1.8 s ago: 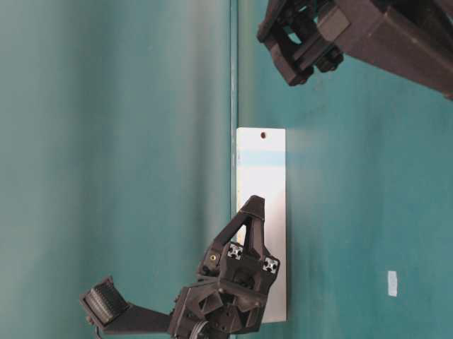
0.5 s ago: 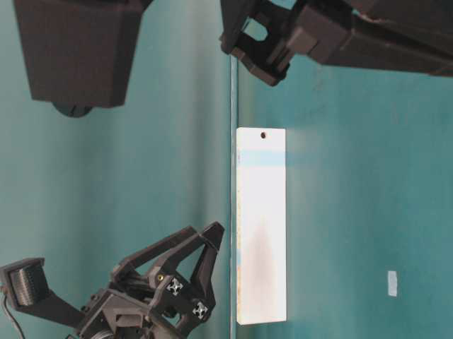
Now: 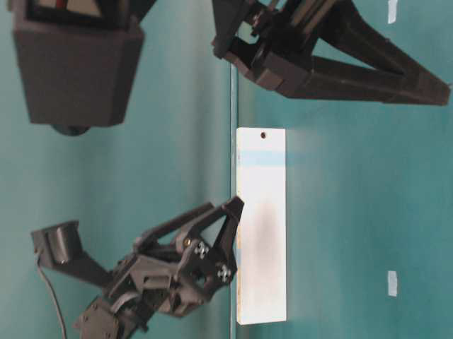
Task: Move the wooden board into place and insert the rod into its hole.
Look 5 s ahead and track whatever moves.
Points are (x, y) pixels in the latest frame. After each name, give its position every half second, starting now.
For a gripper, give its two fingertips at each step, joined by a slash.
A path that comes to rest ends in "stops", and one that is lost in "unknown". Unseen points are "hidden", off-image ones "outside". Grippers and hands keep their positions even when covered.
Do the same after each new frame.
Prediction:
white wooden board: (261, 225) (261, 225) (261, 225) (261, 225) (261, 228) (244, 222) (271, 179) (310, 149) (330, 143) (344, 144) (356, 145)
left gripper: (241, 199)/(211, 204) (251, 184)/(220, 190) (267, 197)/(237, 201) (282, 221)/(251, 224) (276, 226)/(256, 228) (257, 223)/(242, 224) (287, 176)/(270, 181) (329, 146)/(309, 154) (352, 145)/(328, 155) (366, 149)/(341, 159) (379, 151)/(345, 159)
right gripper: (447, 95)/(442, 88) (451, 86)/(445, 82) (452, 88)/(452, 83) (452, 106)/(452, 99) (452, 110)/(452, 101) (452, 110)/(452, 102) (452, 110)/(452, 102) (452, 109)/(452, 101) (452, 109)/(452, 100) (452, 110)/(452, 99) (452, 112)/(452, 85)

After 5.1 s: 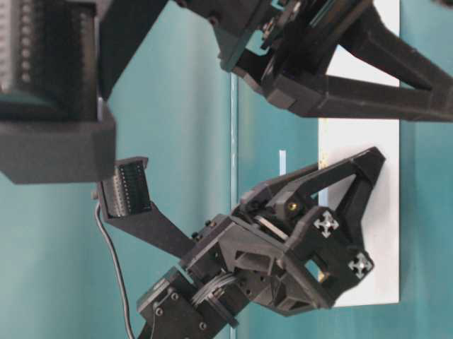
left gripper: (382, 151)/(345, 159) (379, 176)/(339, 179) (378, 219)/(336, 215) (379, 246)/(336, 239) (380, 247)/(336, 240) stops
right gripper: (452, 113)/(452, 81) (452, 124)/(452, 79) (452, 171)/(452, 153) (452, 249)/(452, 264) (452, 282)/(452, 302) (452, 282)/(452, 299) (452, 282)/(452, 297) (452, 285)/(452, 297) (452, 289)/(452, 297) (375, 279)/(377, 279) (275, 265)/(280, 257)

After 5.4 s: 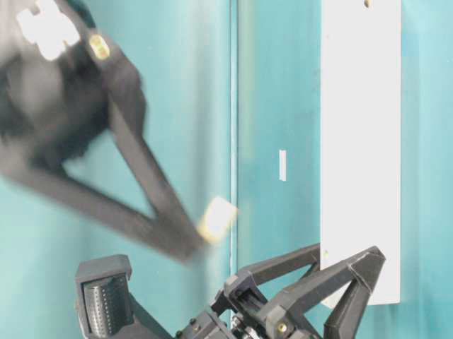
small wooden rod: (215, 223) (204, 188) (192, 152) (194, 92) (200, 56) (225, 52) (269, 49) (312, 45) (316, 44) (311, 33) (315, 31)
left gripper: (382, 251)/(338, 242) (382, 250)/(338, 242) (382, 250)/(338, 242) (386, 246)/(348, 245) (390, 243)/(358, 246) stops
right gripper: (193, 254)/(200, 239) (179, 212)/(189, 199) (166, 170)/(178, 159) (168, 105)/(181, 96) (174, 66)/(188, 58) (199, 63)/(213, 55) (244, 61)/(258, 52) (288, 59)/(302, 50) (294, 58)/(308, 49) (287, 36)/(299, 28) (294, 33)/(307, 24)

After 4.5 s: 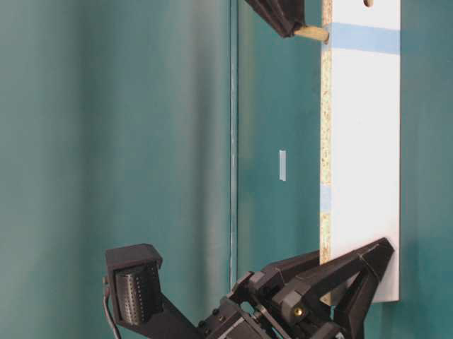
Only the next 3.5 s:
small wooden rod: (311, 32) (315, 31) (317, 37) (318, 40) (324, 39) (328, 38) stops
right gripper: (287, 36)/(299, 28) (294, 33)/(307, 24) (297, 41)/(311, 32) (299, 47)/(313, 38) (306, 45)/(320, 36) (317, 38)/(327, 31) (329, 25)/(327, 24) (336, 18)/(328, 20)

